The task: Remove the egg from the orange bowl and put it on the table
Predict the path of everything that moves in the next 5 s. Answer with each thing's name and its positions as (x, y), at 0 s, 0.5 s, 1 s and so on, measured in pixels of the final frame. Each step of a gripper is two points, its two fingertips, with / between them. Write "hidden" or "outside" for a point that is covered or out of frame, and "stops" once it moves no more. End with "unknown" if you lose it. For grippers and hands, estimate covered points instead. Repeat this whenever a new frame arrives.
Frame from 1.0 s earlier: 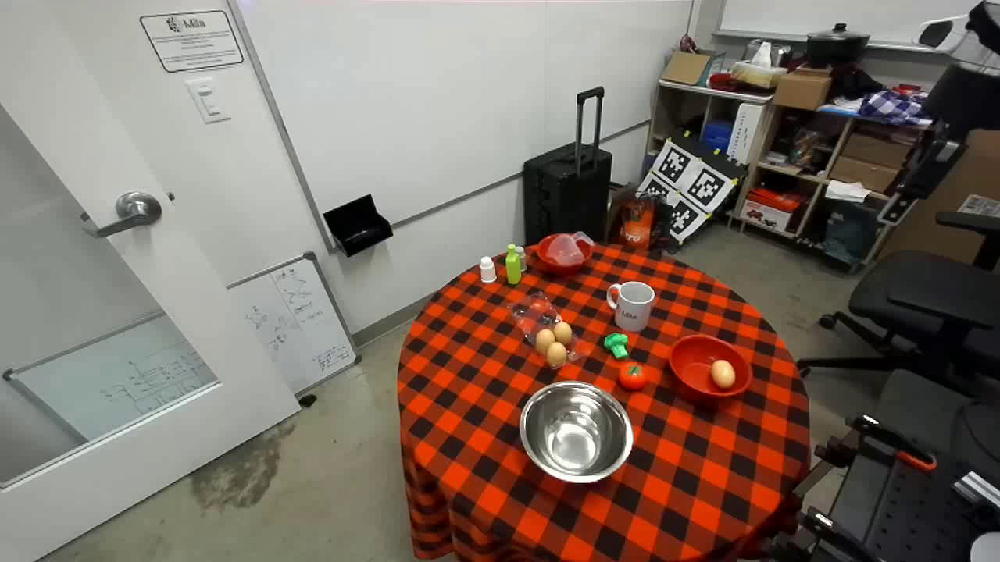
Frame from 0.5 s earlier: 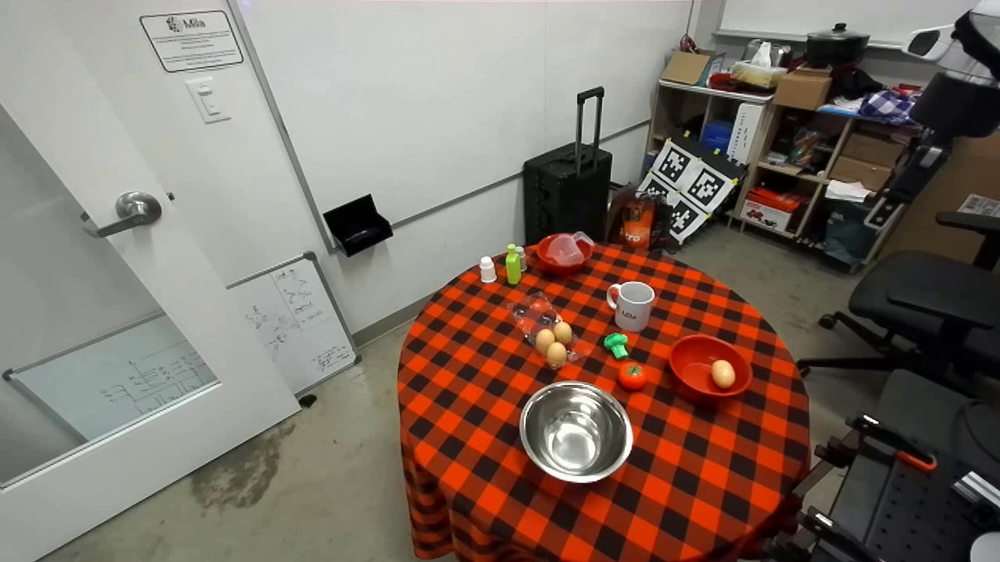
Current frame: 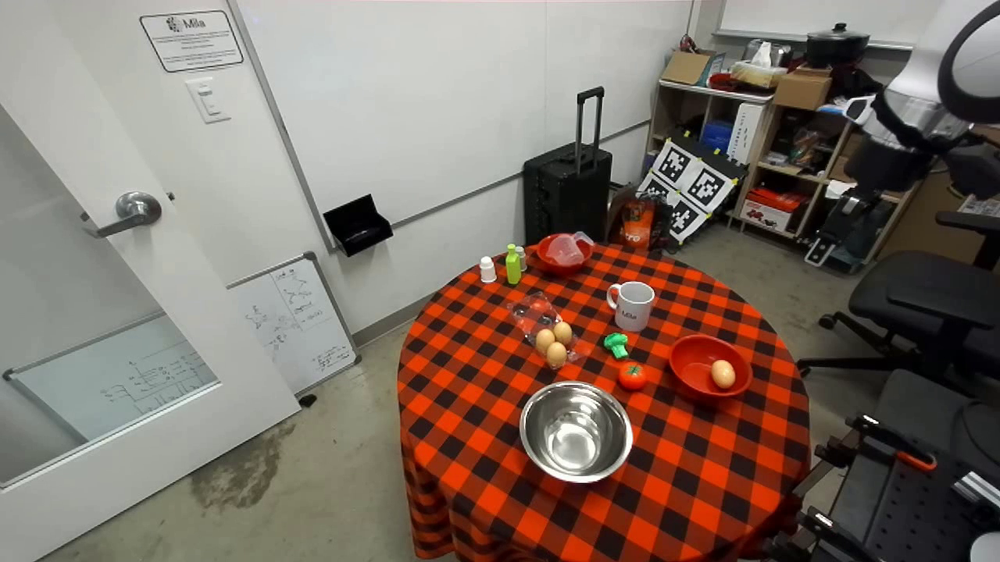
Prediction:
gripper: (832, 245)/(812, 262) (794, 281)/(759, 293) (764, 328)/(720, 336) (753, 350)/(707, 351) (742, 362)/(696, 356) (736, 365)/(693, 360) (735, 367)/(692, 361) (735, 369)/(692, 364) (734, 374)/(693, 370) (722, 377)/(700, 375) (717, 376)/(696, 374)

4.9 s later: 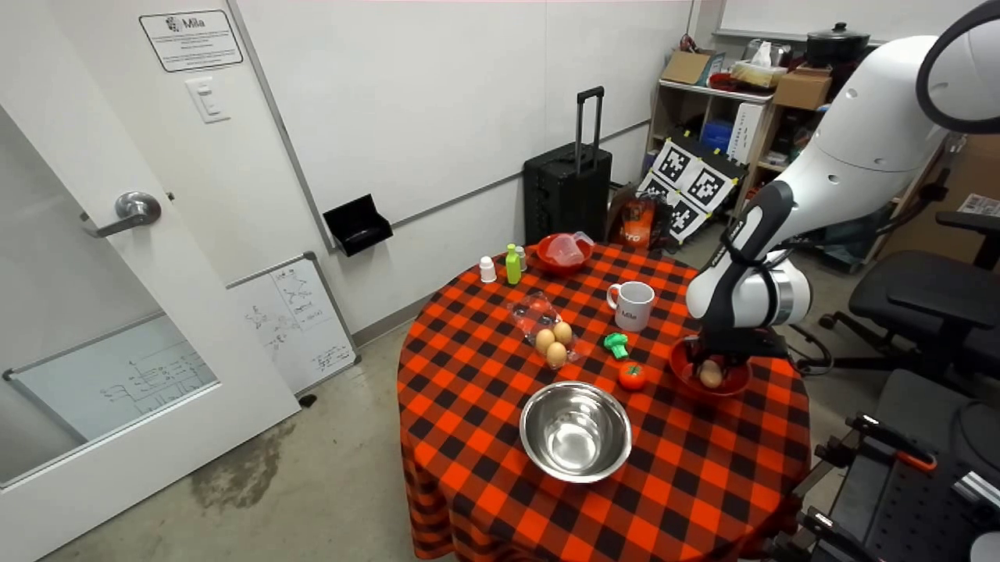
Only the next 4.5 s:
brown egg: (709, 373) (703, 372) (697, 377) (691, 389) (682, 406) (664, 406) (654, 409) (650, 414) stops
gripper: (720, 376)/(699, 374) (711, 372)/(691, 374) (704, 367)/(687, 374) (686, 386)/(676, 399) (678, 401)/(670, 416) (659, 402)/(652, 416) (651, 399)/(642, 417) (657, 390)/(644, 419) (665, 378)/(653, 407) (679, 354)/(667, 384)

